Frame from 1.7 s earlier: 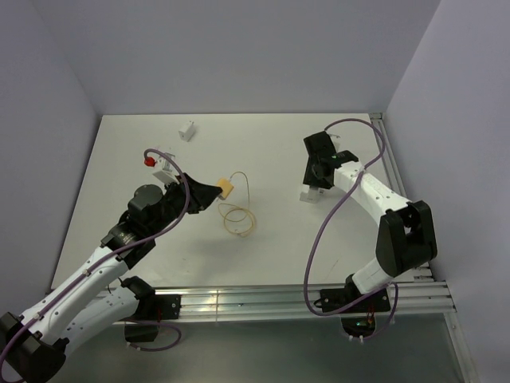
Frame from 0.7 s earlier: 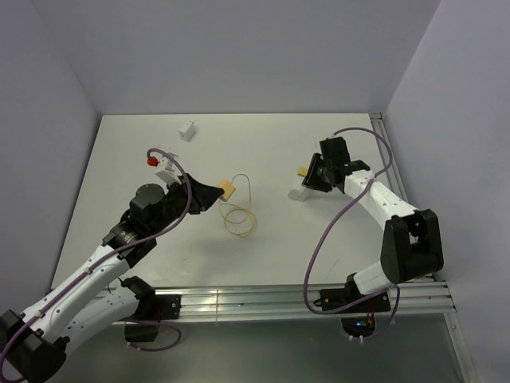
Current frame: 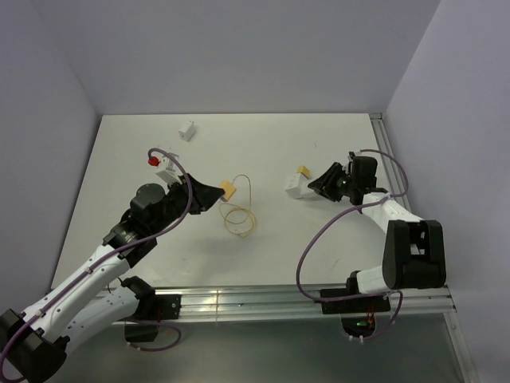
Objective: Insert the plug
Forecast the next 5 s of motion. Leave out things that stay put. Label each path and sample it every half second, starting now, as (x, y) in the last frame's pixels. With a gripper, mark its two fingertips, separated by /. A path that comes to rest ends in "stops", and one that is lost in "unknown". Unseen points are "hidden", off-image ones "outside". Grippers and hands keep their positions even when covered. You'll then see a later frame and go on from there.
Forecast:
orange plug with yellow cable: (228, 190) (229, 191) (234, 196) (242, 202) (250, 208) (251, 210) (253, 208) (253, 211) (258, 213) (282, 213) (330, 210)
robot's left gripper: (217, 190)/(222, 189) (217, 191)/(223, 190) (218, 191)/(223, 191) (229, 192)/(233, 193) (241, 205)/(244, 208) (242, 205)/(245, 208) (245, 203)/(247, 206) (247, 207)/(248, 210) (247, 209)/(248, 212) (236, 185)/(251, 186) (261, 192)/(277, 196)
robot's right gripper: (310, 186)/(314, 190) (308, 191)/(314, 196) (310, 203)/(319, 211) (316, 182)/(330, 189) (264, 195)/(271, 195) (272, 206)/(280, 202) (253, 215)/(259, 213) (255, 210)/(259, 208) (253, 211)/(255, 209) (291, 208)/(296, 208) (335, 205)/(342, 208)

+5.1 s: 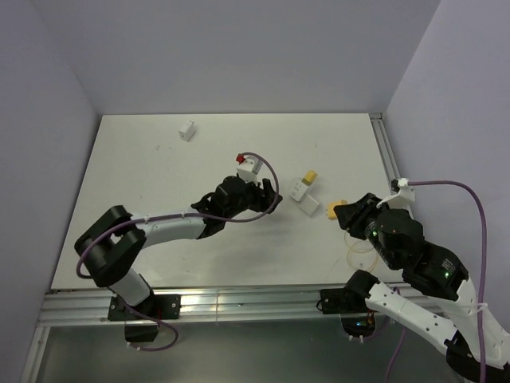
orange plug with yellow cable: (337, 210) (341, 211) (341, 212) (340, 211) (339, 212) (335, 212) (328, 211) (326, 211) stops
white socket cube with attached adapters: (304, 192) (304, 192) (306, 192) (306, 192) (306, 192) (302, 195) (295, 209) (295, 220) (293, 218) (289, 213) (288, 212)
robot's left gripper: (265, 191)/(281, 197) (285, 187)/(302, 199) (289, 185)/(305, 196) (287, 187)/(303, 198) (290, 187)/(304, 197) (288, 189)/(300, 197) (281, 202)/(292, 213) (285, 217)/(291, 230) (281, 207)/(288, 219) (276, 202)/(286, 217) (266, 191)/(282, 205)
robot's right gripper: (336, 206)/(343, 209) (340, 208)/(348, 210) (340, 209)/(348, 211) (339, 209)/(346, 210) (339, 209)/(346, 211) (334, 209)/(341, 210) (326, 208)/(334, 209) (323, 207)/(332, 209) stops

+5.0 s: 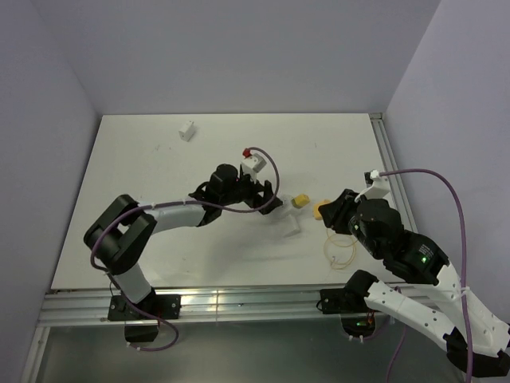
orange plug with yellow cable: (322, 210) (324, 209) (326, 210) (327, 210) (327, 210) (327, 210) (326, 210) (321, 209) (315, 206) (313, 202) (311, 202)
white socket cube with attached adapters: (288, 211) (288, 211) (288, 211) (288, 211) (292, 211) (294, 212) (300, 214) stops
robot's left gripper: (265, 189)/(281, 201) (269, 202)/(292, 198) (266, 211)/(288, 199) (267, 216)/(287, 203) (273, 216)/(292, 204) (273, 213)/(295, 202) (270, 213)/(292, 204) (267, 200)/(291, 193) (265, 193)/(283, 190) (276, 210)/(289, 211) (281, 204)/(294, 204)
robot's right gripper: (320, 207)/(328, 208) (321, 206)/(329, 207) (325, 207)/(333, 208) (325, 207)/(333, 208) (325, 207)/(333, 208) (325, 207)/(333, 208) (324, 207)/(332, 208) (318, 206)/(327, 207) (311, 202)/(319, 203) (308, 198)/(316, 199) (307, 198)/(316, 199)

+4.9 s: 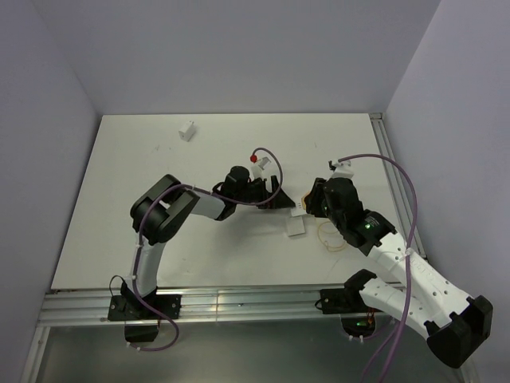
orange plug with yellow cable: (311, 202) (311, 202) (312, 202) (310, 202) (308, 202) (308, 202) (308, 203) (307, 203) (306, 203) (301, 202) (295, 201)
white socket cube with attached adapters: (299, 214) (299, 214) (300, 214) (300, 214) (300, 214) (300, 214) (300, 214) (298, 214) (294, 211) (291, 209) (288, 209)
robot's left gripper: (282, 204)/(294, 204) (283, 205)/(294, 204) (286, 202)/(294, 201) (286, 202)/(295, 201) (287, 203)/(294, 201) (288, 203)/(294, 201) (288, 203)/(294, 201) (286, 203)/(292, 201) (279, 201)/(285, 199) (276, 199)/(282, 196) (272, 199)/(278, 196)
robot's right gripper: (307, 198)/(315, 199) (308, 197)/(316, 198) (308, 197)/(316, 198) (308, 197)/(317, 198) (304, 199)/(313, 200) (304, 197)/(313, 198) (305, 198)/(313, 199) (304, 198)/(312, 199) (302, 201)/(310, 201) (295, 195)/(302, 195) (290, 199)/(298, 198)

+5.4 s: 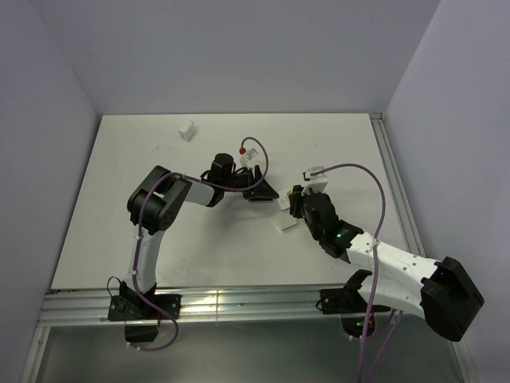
orange plug with yellow cable: (295, 199) (292, 199) (290, 198) (288, 197) (284, 193) (279, 190) (275, 189) (274, 186) (270, 184) (264, 188) (261, 190)
white socket cube with attached adapters: (287, 208) (286, 208) (284, 208) (282, 207) (279, 204) (275, 200) (271, 198) (268, 198) (264, 197) (256, 196) (254, 196)
robot's left gripper: (272, 198)/(277, 196) (272, 198)/(277, 196) (269, 198)/(274, 196) (267, 199)/(272, 196) (264, 196)/(269, 194) (260, 192)/(265, 189) (257, 191)/(262, 188) (256, 190)/(261, 187) (253, 188)/(258, 185) stops
robot's right gripper: (291, 195)/(299, 194) (287, 196)/(295, 194) (286, 195)/(294, 193) (283, 194)/(291, 192) (280, 190)/(287, 188) (273, 186)/(281, 184) (268, 187)/(276, 185) (269, 186)/(277, 186) (264, 183)/(271, 183) (259, 192)/(267, 193) (255, 193)/(263, 194)

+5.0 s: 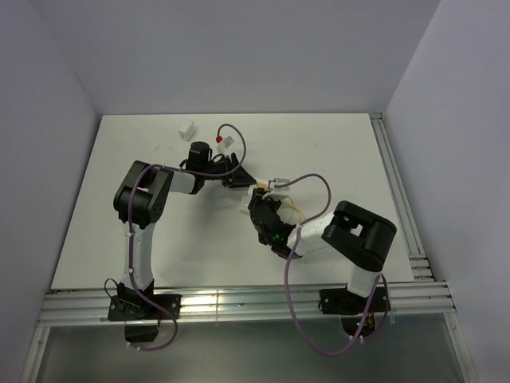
orange plug with yellow cable: (261, 190) hidden hidden hidden hidden hidden (288, 193) (287, 190) (283, 165) (274, 178) (276, 179)
white socket cube with attached adapters: (254, 196) (255, 197) (259, 201) (264, 205) (269, 209) (275, 212) (281, 215) stops
robot's left gripper: (252, 186)/(257, 183) (252, 182)/(256, 180) (262, 190)/(265, 189) (263, 192)/(266, 191) (255, 202)/(255, 202) (253, 196)/(253, 196) (251, 194)/(251, 194) (249, 188)/(249, 188) (249, 173)/(255, 173) (260, 175)/(264, 173) (269, 181)/(272, 179)
robot's right gripper: (255, 193)/(263, 194) (256, 190)/(264, 191) (257, 213)/(274, 211) (266, 199)/(285, 199) (295, 198)/(313, 204) (288, 193)/(305, 198) (283, 195)/(300, 199) (282, 190)/(294, 193) (279, 165)/(291, 170) (270, 184)/(282, 183) (269, 185)/(281, 183)

